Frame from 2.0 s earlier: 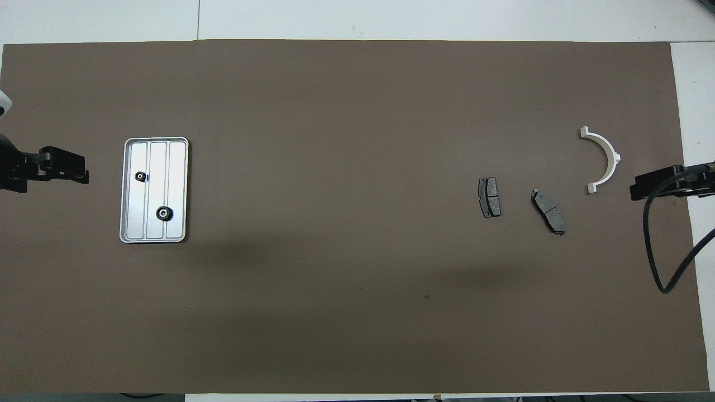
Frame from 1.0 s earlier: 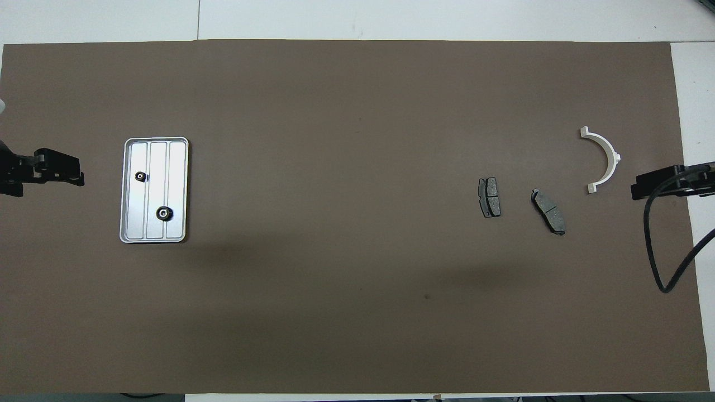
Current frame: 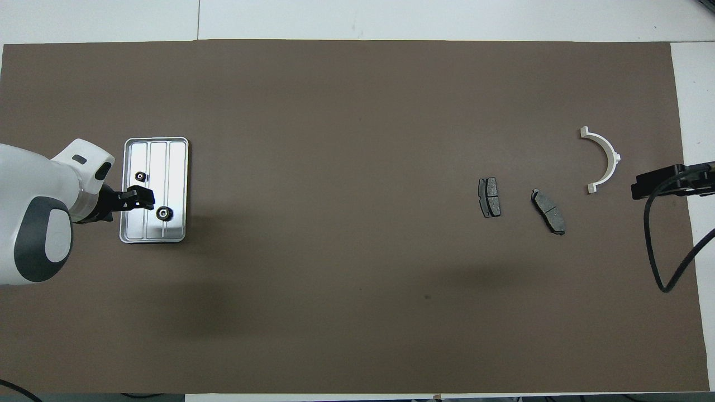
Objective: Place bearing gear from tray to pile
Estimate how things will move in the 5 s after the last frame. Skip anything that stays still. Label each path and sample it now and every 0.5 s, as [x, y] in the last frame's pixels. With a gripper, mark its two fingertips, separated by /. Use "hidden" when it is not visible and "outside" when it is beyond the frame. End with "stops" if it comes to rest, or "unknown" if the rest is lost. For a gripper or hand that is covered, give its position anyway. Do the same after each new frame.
larger black bearing gear: [164, 213] [164, 213] [164, 213] [164, 213] [164, 213] [165, 212] [165, 205] [193, 195] [245, 182] hidden hidden
robot's left gripper: [150, 204]/[112, 216] [168, 202]/[133, 214] [179, 206]/[146, 216] [176, 207]/[147, 216] [176, 208]/[148, 216] [176, 209]/[153, 216] [171, 210]/[157, 214] [170, 187]/[156, 193] [242, 175]/[229, 184] [334, 168]/[322, 177] [370, 170]/[360, 180]
robot's right gripper: [701, 188]/[637, 191] [701, 186]/[638, 189] [701, 186]/[638, 189] [701, 186]/[638, 189] [704, 187]/[641, 190] [704, 188]/[641, 190] [705, 188]/[641, 190] [705, 188]/[642, 190] [707, 183]/[643, 185] outside/[669, 176] [697, 149]/[641, 154]

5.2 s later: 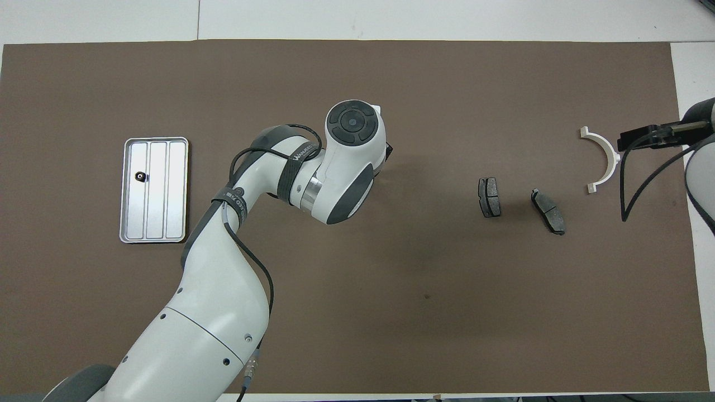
robot's left gripper: [371, 170]/[360, 180] [372, 175]/[362, 184] [375, 171]/[359, 186] [348, 157]/[323, 183] [255, 171]/[226, 190] [169, 170]/[137, 180] [147, 168]/[125, 172] [134, 175]/[114, 179] [137, 173]/[120, 177] [141, 171]/[120, 176] [144, 172]/[125, 177]
robot's right gripper: [674, 138]/[621, 143] [636, 134]/[588, 138] [598, 131]/[554, 136] [585, 125]/[541, 131] [515, 114]/[473, 120] [437, 135]/[398, 138] [398, 156]/[361, 159] [389, 165]/[353, 167] [388, 173]/[354, 175] [383, 178]/[354, 178] [376, 178]/[362, 178]

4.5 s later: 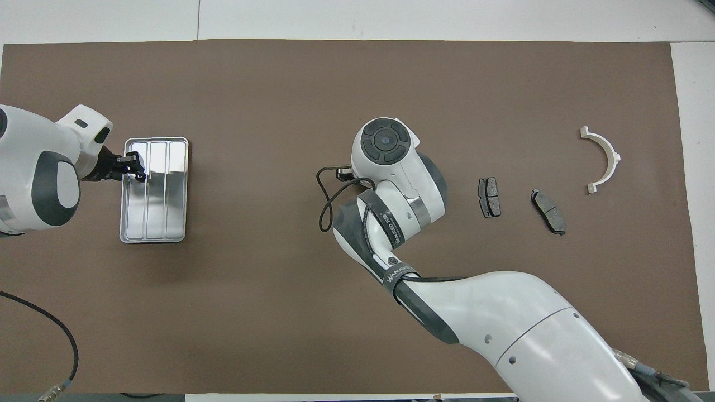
smaller black bearing gear: [141, 176] [141, 176] [144, 176] [146, 176] [162, 170] [188, 160] hidden hidden hidden [359, 168] [359, 168]
robot's left gripper: [141, 171]/[121, 176] [144, 172]/[125, 177] [147, 172]/[131, 176] [152, 173]/[138, 177] [152, 172]/[143, 175] [236, 150]/[227, 156] [329, 157]/[320, 163] [362, 163]/[354, 168] [363, 163]/[354, 170] [335, 134]/[303, 161] [171, 144]/[122, 171]
robot's right gripper: [382, 178]/[354, 178] [377, 177]/[363, 177] [466, 124]/[450, 126] [559, 119]/[545, 123] [553, 136]/[540, 141] [554, 145]/[540, 149] [565, 131]/[528, 143] [561, 106]/[521, 118] [557, 108]/[517, 119] [552, 113]/[512, 123] [461, 142]/[421, 143]

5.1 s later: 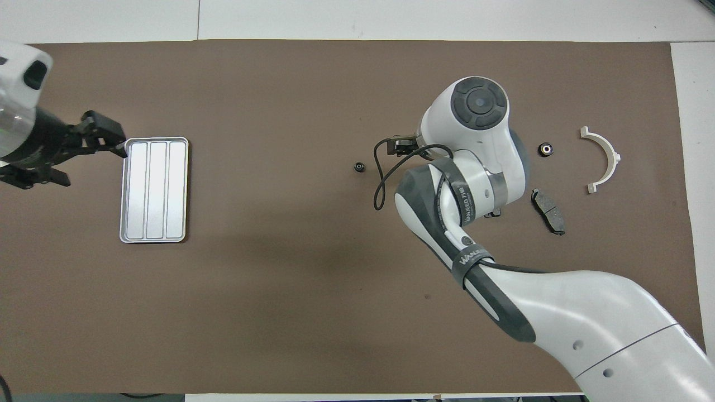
robot's left gripper: [119, 155]/[67, 181] [60, 178]/[3, 198] [61, 181]/[3, 199] [68, 183]/[11, 199] [84, 181]/[27, 195] [90, 178]/[32, 189] [101, 179]/[44, 189] stops
robot's right gripper: [441, 151]/[401, 152] [387, 181]/[348, 182] [378, 185]/[340, 187] [379, 175]/[341, 176] [383, 171]/[346, 171] [381, 169]/[347, 169] [382, 161]/[347, 160] [379, 164]/[345, 164] [369, 164]/[355, 164] [372, 164]/[362, 164] [435, 127]/[425, 129]

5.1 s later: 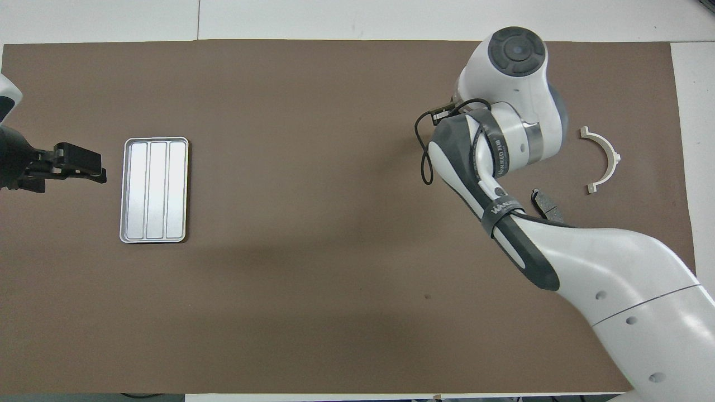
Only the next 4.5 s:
robot's right gripper: [460, 120]/[450, 123] [521, 119]/[511, 123] [524, 140]/[515, 144] [521, 153]/[512, 156] [524, 156]/[514, 159] [532, 151]/[508, 160] [549, 126]/[509, 138] [626, 126]/[572, 138] [699, 173]/[632, 180] [674, 176]/[611, 182]

